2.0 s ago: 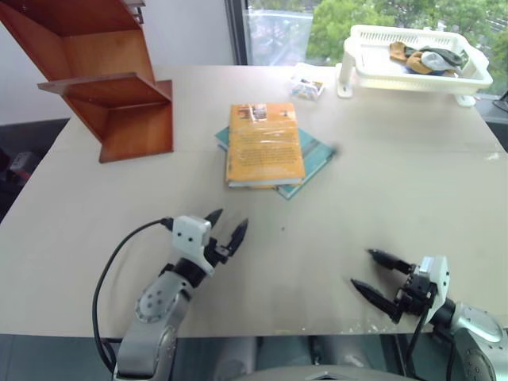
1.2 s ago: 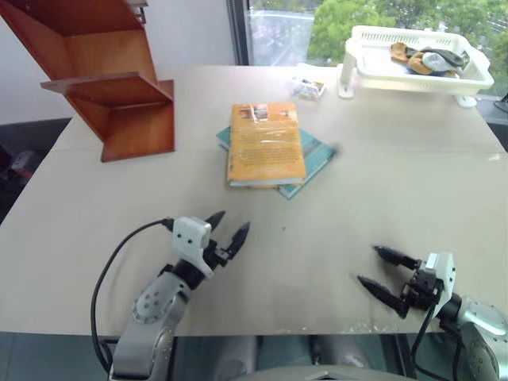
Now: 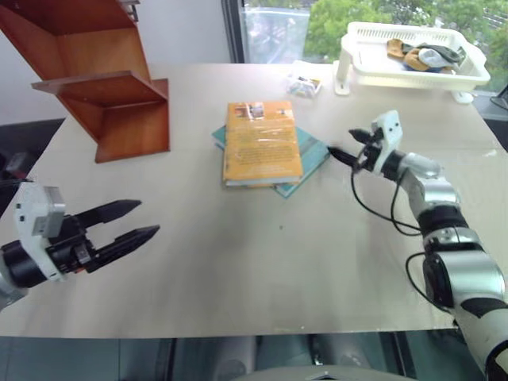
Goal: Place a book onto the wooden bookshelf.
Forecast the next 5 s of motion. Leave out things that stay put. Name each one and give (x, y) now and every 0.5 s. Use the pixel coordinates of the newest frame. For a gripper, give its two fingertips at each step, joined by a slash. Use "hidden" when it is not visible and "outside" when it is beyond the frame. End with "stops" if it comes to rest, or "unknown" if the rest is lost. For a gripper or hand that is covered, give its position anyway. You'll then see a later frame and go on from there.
orange book: (261, 144) (252, 144) (252, 144) (239, 149) (235, 152) (232, 156) (232, 156) (235, 152) stops
teal book: (271, 146) (263, 147) (263, 147) (252, 152) (251, 155) (250, 158) (250, 158) (252, 155) stops
left gripper: (141, 202)/(160, 227) (110, 211)/(133, 236) (109, 214)/(134, 238) (115, 214)/(141, 237) (121, 215)/(145, 239) (122, 217)/(146, 241) (125, 213)/(149, 237) (130, 211)/(153, 235) stops
right gripper: (348, 131)/(327, 147) (315, 137)/(293, 146) (316, 141)/(294, 152) (305, 151)/(288, 171) (302, 172)/(294, 194) (310, 183)/(306, 212) (310, 160)/(298, 184) (310, 171)/(306, 175) (318, 179)/(317, 182) (315, 172)/(312, 178) (312, 164)/(304, 175)

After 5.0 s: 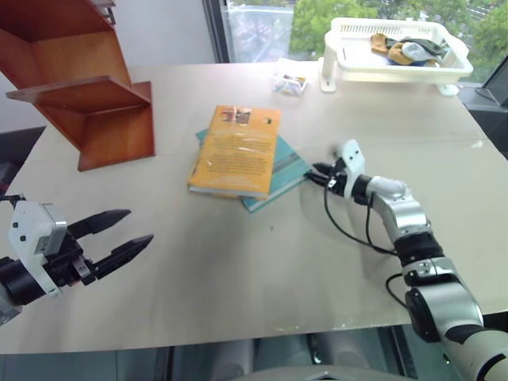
orange book: (237, 152) (238, 151) (253, 172) (264, 189) (264, 195) (264, 200) (264, 202) (269, 201) (270, 200) (269, 198) (248, 87)
teal book: (253, 154) (255, 153) (271, 175) (284, 192) (287, 197) (290, 201) (293, 203) stops
left gripper: (131, 210)/(154, 235) (134, 212)/(156, 236) (135, 211)/(157, 236) (137, 211)/(157, 237) (141, 215)/(159, 242) (145, 218)/(160, 247) (157, 218)/(170, 240) (196, 213)/(204, 222) (230, 201)/(231, 209) (241, 200)/(237, 209) (225, 109)/(222, 119)
right gripper: (312, 164)/(304, 175) (313, 166)/(307, 172) (332, 196)/(327, 201) (337, 200)/(332, 207) (323, 181)/(317, 192) (309, 163)/(302, 177) (323, 161)/(315, 177) (374, 178)/(369, 198) (407, 193)/(406, 219) (414, 187)/(414, 215) (475, 109)/(485, 125)

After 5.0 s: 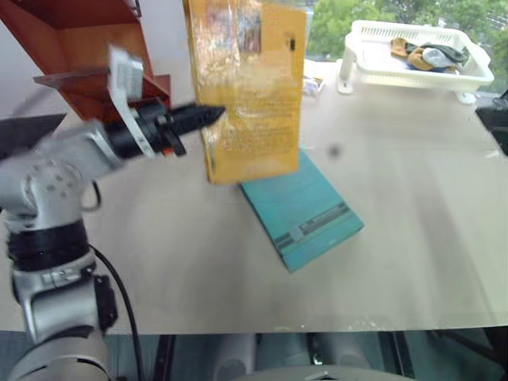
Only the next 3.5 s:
orange book: (248, 87) (187, 5) (125, 40) (93, 54) (96, 58) (97, 57) (97, 60) (103, 61)
left gripper: (225, 109)/(222, 119) (159, 4)/(163, 19) (111, 32)/(116, 52) (86, 46)/(90, 66) (67, 45)/(75, 79) (37, 38)/(49, 76) (164, 187)/(182, 209) (166, 239)/(187, 254)
right gripper: (475, 109)/(485, 125) (465, 96)/(490, 147) (467, 97)/(490, 147) (478, 87)/(498, 141) (480, 87)/(500, 141) (479, 87)/(499, 140) (441, 171)/(442, 186) (435, 206)/(430, 221)

